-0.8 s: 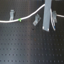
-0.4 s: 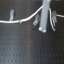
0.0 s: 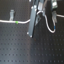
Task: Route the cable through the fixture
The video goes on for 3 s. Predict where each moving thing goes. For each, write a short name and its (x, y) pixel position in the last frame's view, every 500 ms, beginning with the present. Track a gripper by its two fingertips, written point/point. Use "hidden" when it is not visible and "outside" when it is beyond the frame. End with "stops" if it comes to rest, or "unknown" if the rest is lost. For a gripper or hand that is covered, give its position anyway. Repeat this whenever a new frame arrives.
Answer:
white cable: (36, 16) (35, 15) (34, 15) (33, 14) (32, 14) (32, 13) (32, 13)
robot gripper: (44, 16)/(44, 14) (42, 15)/(42, 13) (40, 14)/(40, 12) (38, 13)/(38, 11) (36, 12)/(36, 10) (35, 12)/(35, 10) (34, 11)/(34, 9)

